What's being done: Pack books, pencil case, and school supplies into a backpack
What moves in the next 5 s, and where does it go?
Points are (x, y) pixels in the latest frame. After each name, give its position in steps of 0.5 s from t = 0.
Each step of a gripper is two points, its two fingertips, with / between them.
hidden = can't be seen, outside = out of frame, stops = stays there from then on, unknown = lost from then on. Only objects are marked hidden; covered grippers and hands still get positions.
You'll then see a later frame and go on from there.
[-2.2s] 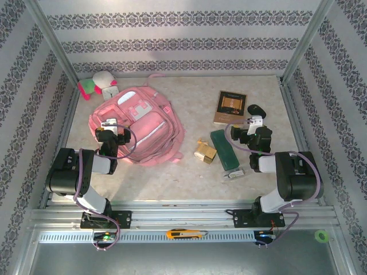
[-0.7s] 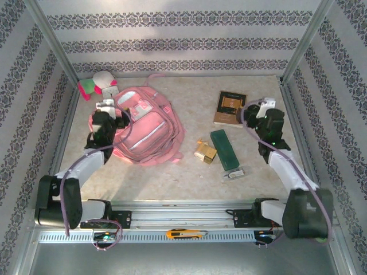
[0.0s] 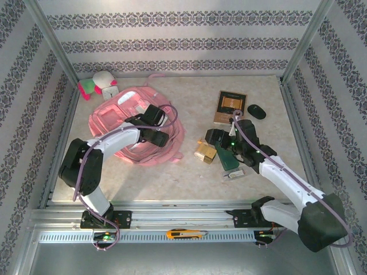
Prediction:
pink backpack: (138, 126) (138, 126) (148, 141) (153, 147) (153, 148) (153, 148) (153, 146) (150, 147) (147, 149) stops
robot's left gripper: (152, 133)/(165, 139) (161, 133)/(161, 133) (158, 141)/(158, 141) (157, 148)/(157, 148) (158, 149)/(158, 149) (160, 135)/(166, 152) (165, 138)/(171, 150) (158, 140)/(158, 140) (152, 137)/(152, 137) stops
robot's right gripper: (208, 134)/(224, 139) (208, 132)/(224, 136) (194, 134)/(204, 139) (185, 149)/(192, 155) (178, 156)/(179, 158) (176, 157)/(176, 157) (176, 155)/(176, 155) (189, 140)/(194, 142) (195, 146)/(202, 141) (186, 150)/(190, 143) (188, 144)/(188, 144)

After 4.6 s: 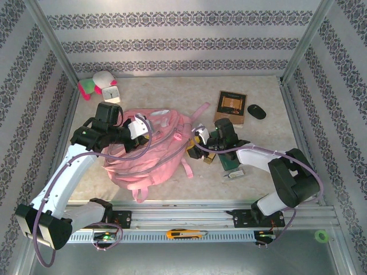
pink backpack: (146, 149) (147, 148) (150, 142) (156, 139) (160, 136) (162, 136) (163, 136) (154, 138) (154, 134) stops
robot's left gripper: (151, 136)/(151, 136) (151, 136)/(151, 136) (152, 129)/(152, 129) (159, 127)/(159, 127) (158, 129)/(172, 139) (156, 135)/(165, 151) (159, 140)/(159, 140) (152, 135)/(152, 135) (152, 132)/(152, 132) (155, 132)/(155, 132) (158, 131)/(158, 131)
robot's right gripper: (185, 150)/(189, 143) (189, 144)/(189, 144) (188, 144)/(188, 144) (179, 158)/(179, 158) (195, 146)/(195, 146) (197, 150)/(197, 150) (197, 142)/(197, 142) (192, 138)/(192, 138) (188, 147)/(188, 147) (175, 154)/(175, 154) (187, 142)/(187, 142)

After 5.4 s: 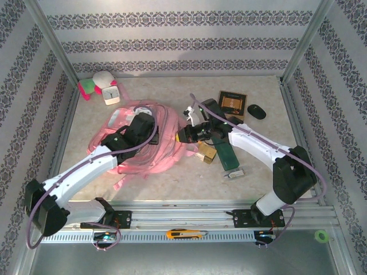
pink backpack: (139, 138) (145, 130) (155, 136) (159, 137) (166, 133) (167, 132) (166, 131) (165, 130) (162, 132) (157, 134) (161, 137)
robot's left gripper: (154, 128)/(154, 128) (155, 121)/(155, 121) (155, 128)/(155, 128) (159, 133)/(159, 133) (141, 122)/(152, 131) (145, 152)/(154, 153) (151, 156)/(158, 157) (156, 154)/(156, 154) (155, 157)/(155, 157) (156, 164)/(156, 164) (141, 157)/(141, 157)
robot's right gripper: (176, 139)/(176, 139) (174, 150)/(175, 149) (184, 132)/(192, 137) (168, 136)/(169, 137) (168, 133)/(168, 133) (163, 128)/(163, 128) (160, 127)/(160, 127) (158, 126)/(159, 127) (154, 132)/(155, 132) (155, 136)/(155, 136) (164, 129)/(165, 129)

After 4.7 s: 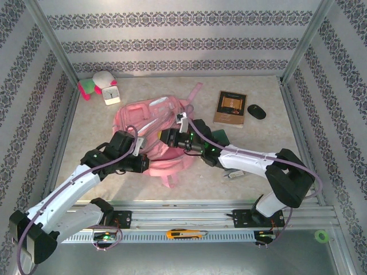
pink backpack: (155, 135) (164, 138) (167, 138) (163, 137) (159, 137) (155, 136) (153, 136) stops
robot's left gripper: (150, 163)/(150, 163) (132, 149)/(132, 149) (124, 136)/(124, 136) (119, 134)/(127, 133) (127, 121)/(138, 130) (126, 117)/(137, 126) (119, 119)/(132, 125) (115, 122)/(128, 123) (122, 134)/(134, 132) (124, 151)/(134, 147) (123, 147)/(133, 142)
robot's right gripper: (158, 134)/(158, 135) (169, 121)/(170, 121) (174, 112)/(174, 113) (174, 108)/(174, 108) (158, 109)/(158, 109) (146, 115)/(147, 116) (146, 127)/(147, 127) (145, 143)/(156, 147) (157, 159)/(170, 162) (179, 149)/(191, 151) (165, 149)/(176, 150)

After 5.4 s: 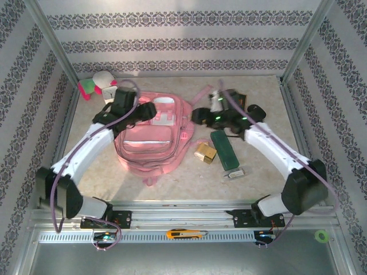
brown and black book: (231, 109) (231, 109) (231, 109) (232, 109) (234, 110) (236, 110) (236, 110) (236, 111) (237, 111) (239, 110) (241, 109)
robot's left gripper: (145, 112)/(155, 109) (195, 106)/(204, 105) (213, 114)/(221, 113) (212, 116)/(220, 115) (216, 115)/(223, 114) (220, 114)/(227, 112) (216, 116)/(223, 114) (216, 116)/(223, 115) (219, 118)/(226, 116) (221, 112)/(228, 109) (225, 107)/(231, 103)
robot's right gripper: (192, 117)/(202, 120) (246, 113)/(252, 120) (246, 116)/(251, 122) (238, 114)/(244, 120) (237, 116)/(242, 121) (235, 116)/(239, 121) (239, 117)/(244, 124) (241, 114)/(248, 120) (241, 118)/(247, 122) stops

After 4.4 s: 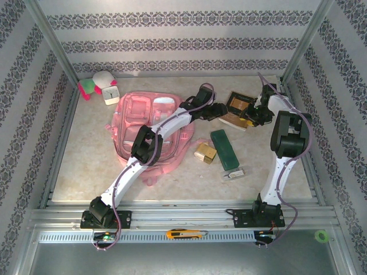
brown and black book: (239, 111) (241, 110) (243, 109) (243, 108) (237, 113) (231, 117) (230, 117) (228, 117) (224, 116) (219, 116) (219, 116)
robot's left gripper: (220, 114)/(227, 111) (225, 107)/(230, 104) (227, 104)/(232, 101) (228, 104)/(233, 101) (219, 117)/(225, 115) (213, 122)/(220, 120) (215, 118)/(223, 117) (214, 118)/(221, 117) (223, 110)/(230, 108) (217, 117)/(225, 116) (205, 110)/(214, 110)
robot's right gripper: (241, 119)/(247, 123) (241, 119)/(246, 122) (241, 119)/(245, 122) (240, 119)/(244, 122) (233, 122)/(236, 125) (235, 118)/(244, 123) (239, 124)/(246, 127) (236, 124)/(239, 127) (231, 126)/(234, 128) (227, 126)/(230, 128) (228, 126)/(230, 128)

